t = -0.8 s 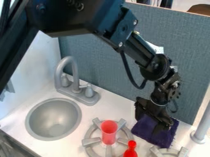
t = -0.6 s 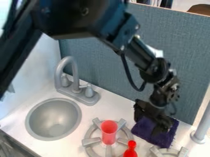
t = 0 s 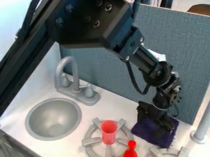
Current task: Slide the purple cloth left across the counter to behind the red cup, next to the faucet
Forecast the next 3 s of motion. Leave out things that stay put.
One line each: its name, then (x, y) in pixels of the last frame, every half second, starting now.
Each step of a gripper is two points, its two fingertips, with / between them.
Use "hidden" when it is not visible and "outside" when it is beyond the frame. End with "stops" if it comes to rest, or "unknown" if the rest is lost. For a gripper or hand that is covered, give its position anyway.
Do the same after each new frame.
purple cloth: (156, 128) (156, 128) (153, 127) (145, 122) (124, 112) (113, 107) (111, 107)
black robot gripper: (140, 122)/(156, 136) (144, 124)/(161, 137) (142, 123)/(160, 136) (133, 118)/(150, 131) (113, 110)/(130, 118) (101, 102)/(119, 108) (103, 101)/(120, 110)

